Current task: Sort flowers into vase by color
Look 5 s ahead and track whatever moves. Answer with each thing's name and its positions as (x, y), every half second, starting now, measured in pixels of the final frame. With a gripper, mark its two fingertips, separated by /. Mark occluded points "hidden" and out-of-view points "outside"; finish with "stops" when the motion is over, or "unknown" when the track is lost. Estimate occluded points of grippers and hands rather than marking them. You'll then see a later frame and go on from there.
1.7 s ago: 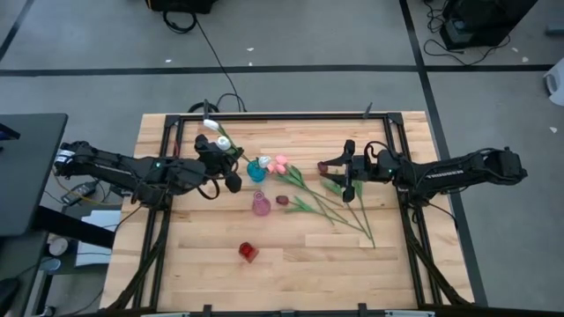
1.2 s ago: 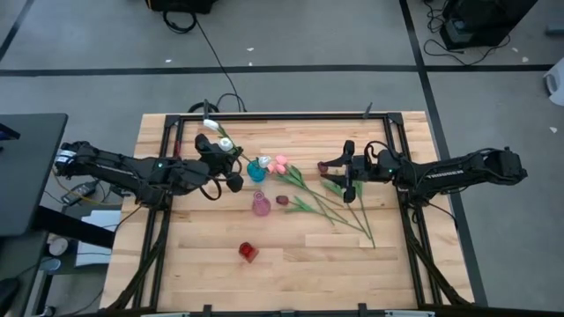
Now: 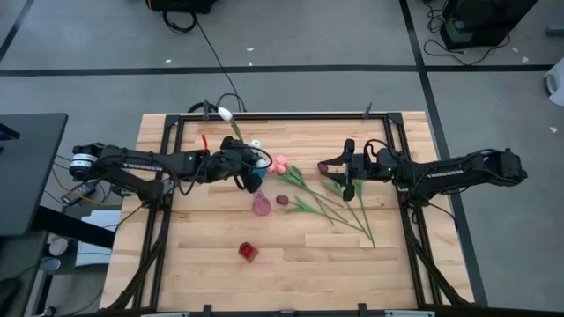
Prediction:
robot's left gripper: (260, 158)/(261, 159) (254, 154)/(259, 160) (243, 152)/(248, 159) (247, 168)/(251, 177) (244, 169)/(248, 178) (246, 168)/(250, 177) (247, 168)/(251, 177) (246, 168)/(251, 177) (249, 172)/(252, 181) (258, 186)/(259, 195) (279, 186)/(280, 196)
robot's right gripper: (320, 172)/(321, 163) (320, 172)/(321, 163) (320, 170)/(321, 161) (315, 180)/(316, 172) (307, 188)/(310, 180) (304, 191)/(306, 183) (304, 187)/(305, 184) (304, 180)/(305, 180) (310, 175)/(310, 174) (309, 186)/(309, 186) (302, 184)/(302, 183)

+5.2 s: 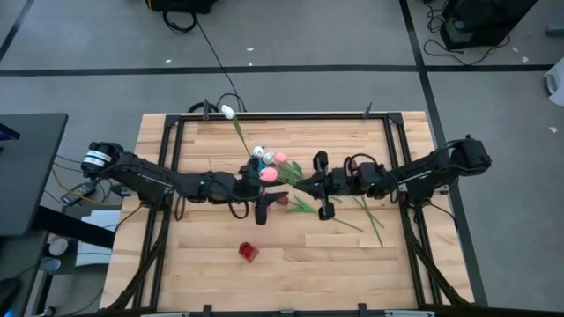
pink tulip: (294, 185) (287, 187) (280, 190) (273, 195) (257, 188) (241, 180) (237, 175) (249, 175) (261, 175) (266, 175) (266, 176)
robot's left gripper: (286, 182)/(288, 192) (291, 185)/(293, 195) (292, 192)/(292, 192) (283, 202)/(283, 202) (254, 199)/(254, 199) (242, 182)/(242, 182) (251, 183)/(251, 183) (261, 183)/(262, 184) (258, 176)/(262, 186) (248, 172)/(252, 182) (243, 173)/(247, 183)
robot's right gripper: (294, 186)/(294, 185) (283, 188)/(283, 187) (282, 192)/(282, 189) (290, 203)/(289, 196) (314, 200)/(314, 193) (325, 195)/(325, 189) (323, 195)/(323, 188) (321, 191)/(322, 185) (320, 188)/(320, 182) (323, 177)/(325, 172) (313, 200)/(314, 194)

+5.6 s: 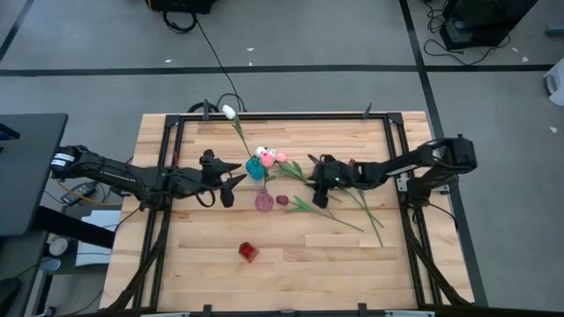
pink tulip: (305, 182) (305, 182) (306, 181) (307, 175) (310, 164) (316, 169) (321, 183) (321, 183) (321, 183) (321, 173) (313, 201)
robot's left gripper: (242, 165)/(247, 175) (243, 166)/(247, 175) (243, 166)/(247, 175) (245, 168)/(249, 178) (253, 203)/(251, 214) (279, 199)/(280, 211) (281, 204)/(281, 215) (280, 204)/(280, 216) (278, 203)/(279, 215) (279, 208)/(278, 221) (283, 203)/(284, 215)
robot's right gripper: (306, 186)/(307, 180) (303, 183)/(305, 177) (307, 181)/(308, 177) (309, 177)/(309, 177) (317, 169)/(317, 169) (319, 162)/(319, 162) (315, 181)/(317, 176) (318, 184)/(321, 178) (319, 181)/(319, 180) (321, 173)/(321, 173) (313, 191)/(313, 191)

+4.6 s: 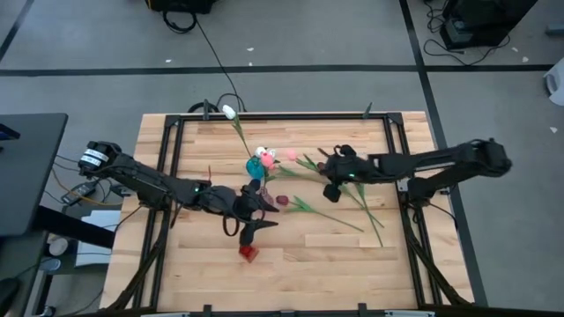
pink tulip: (321, 171) (311, 209) (295, 210) (286, 208) (253, 197) (229, 182) (224, 177) (241, 181) (254, 181) (257, 177) (255, 171)
robot's left gripper: (279, 211)/(278, 223) (286, 201)/(287, 214) (293, 201)/(293, 214) (292, 204)/(292, 205) (251, 192)/(251, 193) (232, 175)/(232, 176) (226, 170)/(227, 171) (245, 178)/(246, 179) (261, 170)/(263, 178) (250, 176)/(252, 189) (240, 180)/(242, 192)
robot's right gripper: (321, 173)/(321, 172) (310, 200)/(310, 200) (296, 210)/(296, 210) (297, 211)/(297, 207) (321, 195)/(321, 187) (321, 189)/(322, 181) stops

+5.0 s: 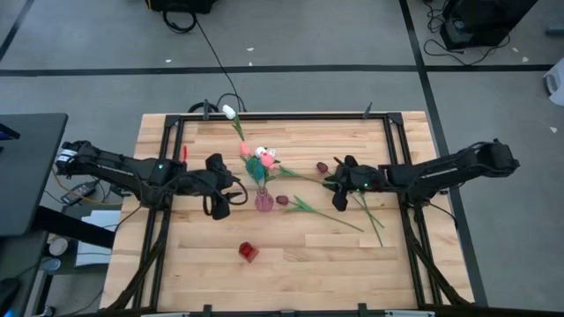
pink tulip: (300, 177) (300, 177) (300, 177) (303, 173) (308, 167) (312, 161) (307, 172) (299, 186) (277, 188) (248, 184) (240, 179)
robot's left gripper: (240, 180)/(242, 192) (231, 180)/(234, 192) (232, 186)/(235, 198) (240, 186)/(243, 198) (264, 191)/(265, 205) (281, 174)/(284, 187) (295, 176)/(297, 190) (302, 179)/(305, 192) (293, 185)/(293, 188) (253, 187)/(253, 190) (246, 176)/(246, 178)
robot's right gripper: (323, 186)/(325, 180) (306, 184)/(308, 178) (302, 179)/(303, 174) (306, 156)/(306, 156) (313, 140)/(313, 140) (315, 152)/(315, 152) (308, 188)/(308, 187) (301, 189)/(301, 188) (309, 188)/(309, 181) (322, 179)/(323, 173) (323, 178)/(324, 172)

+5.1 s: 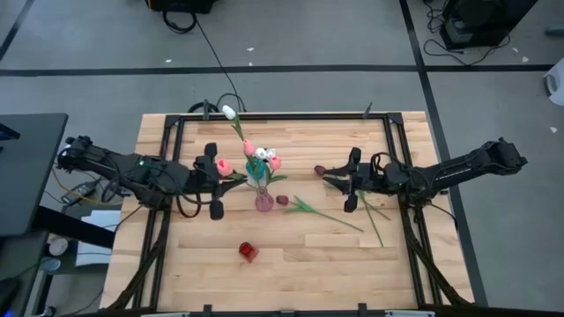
pink tulip: (240, 178) (251, 178) (260, 178) (254, 178) stops
dark red tulip: (316, 212) (316, 212) (316, 212) (316, 212) (316, 212) (316, 212) (314, 211) (312, 209) (305, 211) (297, 214) (289, 217)
robot's left gripper: (247, 177)/(247, 179) (262, 171)/(263, 172) (265, 177)/(266, 184) (252, 173)/(255, 184) (232, 170)/(235, 182) (236, 181)/(238, 193) (245, 201)/(245, 214) (257, 216)/(256, 229) (273, 208)/(273, 222) (291, 205)/(292, 220) (292, 210)/(292, 215)
robot's right gripper: (323, 177)/(324, 171) (323, 179)/(324, 173) (322, 181)/(323, 175) (322, 185)/(323, 179) (321, 215)/(321, 209) (318, 215)/(318, 210) (321, 214)/(321, 214) (318, 212)/(318, 212) (307, 211)/(307, 211) (297, 212)/(297, 212) (290, 219)/(290, 217)

